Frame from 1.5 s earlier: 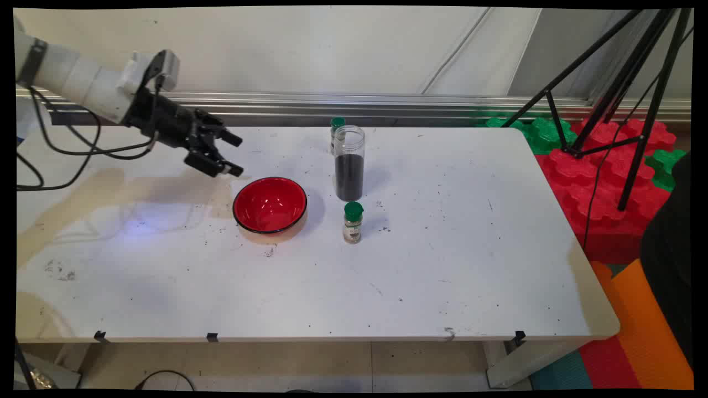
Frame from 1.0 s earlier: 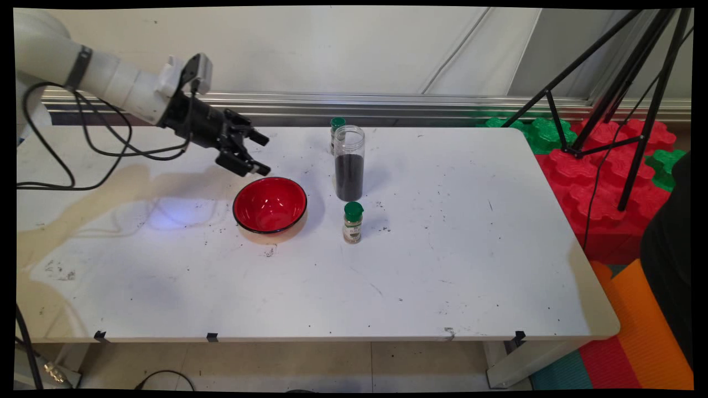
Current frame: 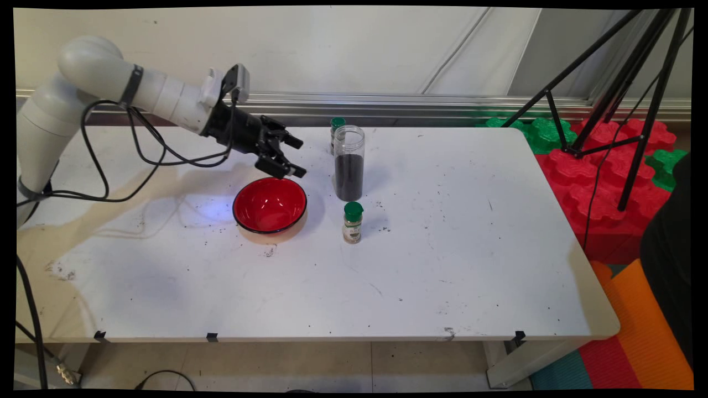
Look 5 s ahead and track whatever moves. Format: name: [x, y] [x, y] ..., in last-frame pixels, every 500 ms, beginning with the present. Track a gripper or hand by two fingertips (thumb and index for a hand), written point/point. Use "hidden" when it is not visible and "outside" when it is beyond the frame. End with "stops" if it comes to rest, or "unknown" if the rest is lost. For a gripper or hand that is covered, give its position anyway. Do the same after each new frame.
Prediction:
clear jar of dark granules: [350, 164] [350, 164] [350, 164] [350, 164] [350, 164] [350, 164] [350, 163] [350, 162] [347, 153] [339, 137] [323, 120]
black robot gripper: [304, 174]/[301, 145] [316, 176]/[313, 147] [328, 177]/[324, 150] [338, 179]/[334, 151] [345, 180]/[341, 152] [351, 181]/[346, 153] [354, 180]/[350, 154] [357, 178]/[353, 155] [355, 169]/[351, 148] [347, 152]/[343, 131] [331, 136]/[328, 115]

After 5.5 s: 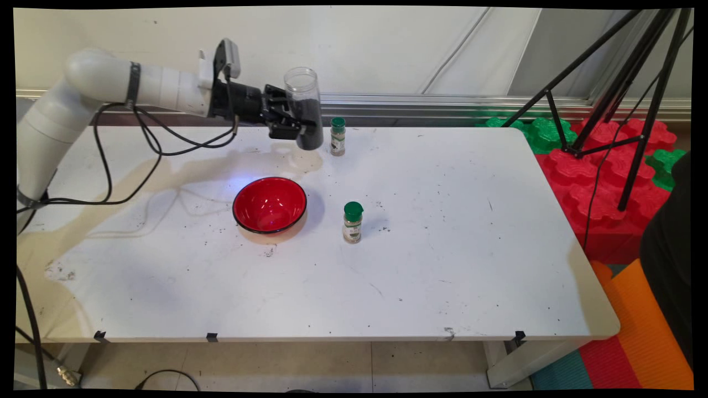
clear jar of dark granules: [305, 108] [289, 109] [282, 115] [277, 121] [271, 126] [267, 133] [264, 139] stops
black robot gripper: [314, 124]/[311, 103] [299, 125]/[295, 102] [290, 133]/[288, 106] [284, 139]/[283, 110] [279, 145]/[278, 114] [274, 150]/[274, 119] [271, 152]/[272, 123] [269, 152]/[271, 126] [268, 152]/[271, 129] stops

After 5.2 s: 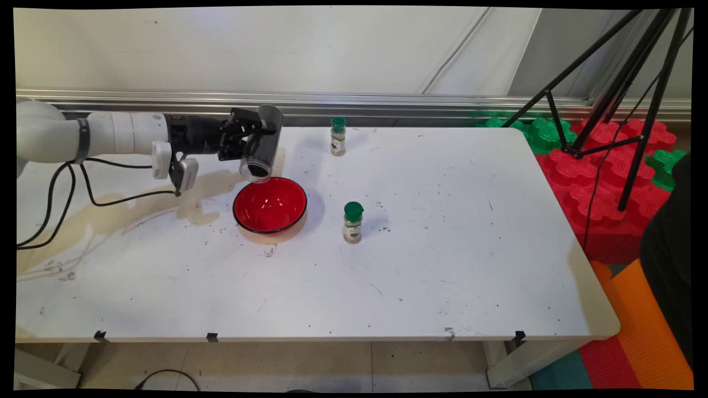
clear jar of dark granules: [261, 143] [264, 140] [266, 139] [267, 137] [267, 136] [267, 135] [265, 135] [263, 136] [261, 137] [260, 131] [258, 124]
black robot gripper: [270, 147]/[275, 133] [272, 142]/[277, 130] [274, 138]/[278, 128] [274, 135]/[279, 126] [274, 135]/[279, 126] [274, 134]/[278, 125] [273, 134]/[278, 125] [271, 139]/[275, 124] [269, 144]/[273, 123] [268, 142]/[271, 115] [267, 138]/[268, 107]

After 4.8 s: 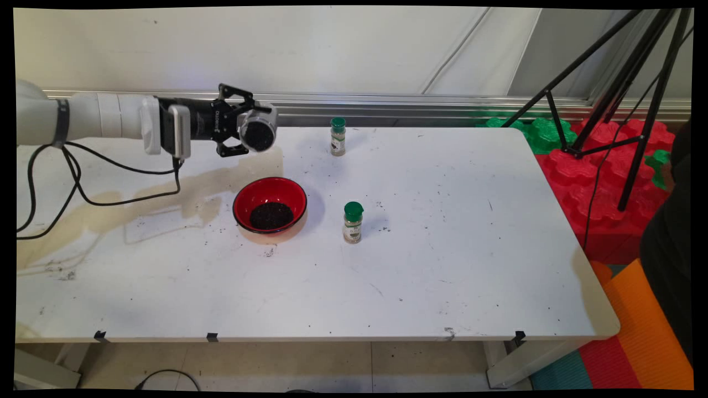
clear jar of dark granules: [259, 127] [258, 120] [260, 114] [259, 111] [268, 110] [283, 109] [306, 113] [328, 124] [341, 137] [346, 148] [346, 154]
black robot gripper: [268, 140]/[269, 109] [268, 136]/[267, 104] [270, 133]/[268, 103] [269, 129]/[267, 103] [279, 126]/[276, 103] [295, 124]/[292, 104] [318, 129]/[314, 109] [338, 139]/[335, 119] [350, 152]/[347, 132] [355, 162]/[352, 142] [355, 168]/[352, 148]
human hand: [668, 187]/[664, 175] [645, 198]/[636, 189] [638, 201]/[631, 192] outside outside outside outside outside outside outside outside

